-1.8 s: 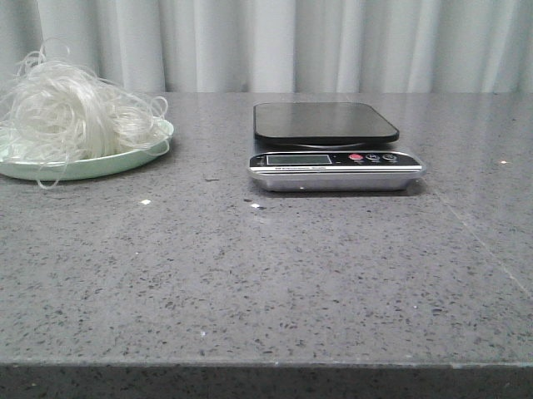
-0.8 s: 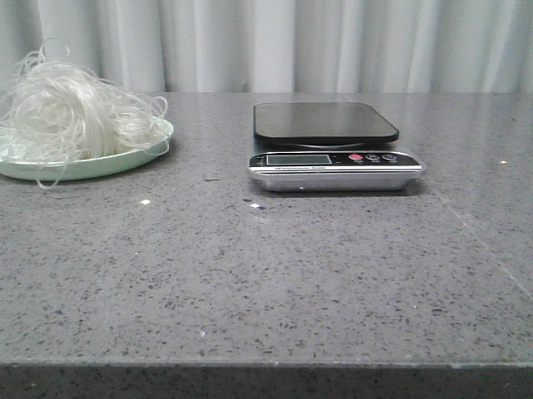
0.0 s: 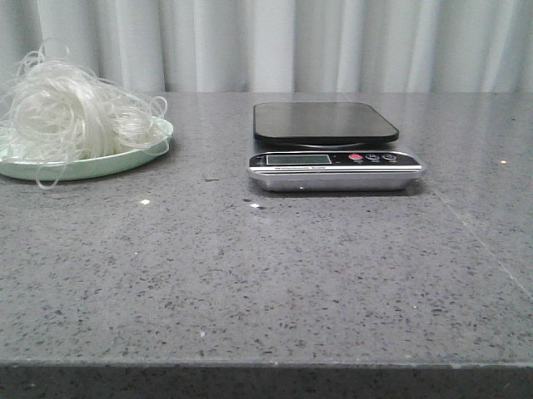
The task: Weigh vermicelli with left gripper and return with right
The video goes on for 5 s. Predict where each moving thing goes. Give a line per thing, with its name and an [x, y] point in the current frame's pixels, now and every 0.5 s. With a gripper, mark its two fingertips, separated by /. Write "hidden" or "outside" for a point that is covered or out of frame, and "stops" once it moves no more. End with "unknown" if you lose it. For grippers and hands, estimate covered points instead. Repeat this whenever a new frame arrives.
white vermicelli bundle: [73, 117] [73, 117] [73, 117] [73, 117] [77, 119] [81, 119] [82, 72] [82, 2] hidden [330, 86] [329, 86]
left gripper: outside outside outside [59, 88]/[0, 72] [76, 115]/[8, 100] [79, 136]/[26, 125] [72, 139]/[38, 133] outside outside [330, 68]/[299, 67] [335, 74]/[292, 74]

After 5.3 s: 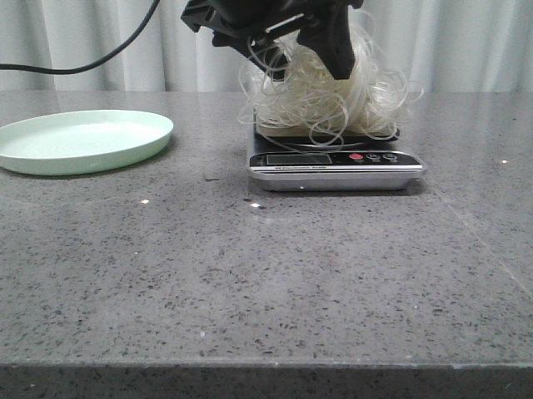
white vermicelli bundle: [327, 86] [325, 83] [325, 83] [325, 83] [325, 83] [325, 83] [326, 86] [325, 72] [323, 45] [321, 18] hidden
right gripper: outside outside outside outside outside outside [305, 52]/[362, 52] [310, 41]/[359, 40] [319, 22]/[355, 21] [328, 3]/[350, 2] outside

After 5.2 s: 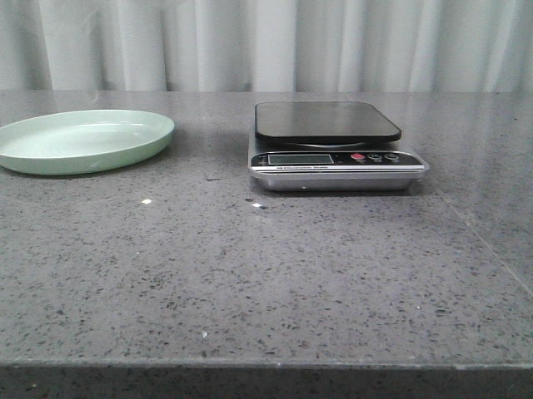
white vermicelli bundle: hidden [85, 86] [85, 115] stops
right gripper: outside [73, 63]/[100, 60] [62, 92]/[104, 87] outside outside outside outside outside outside outside outside

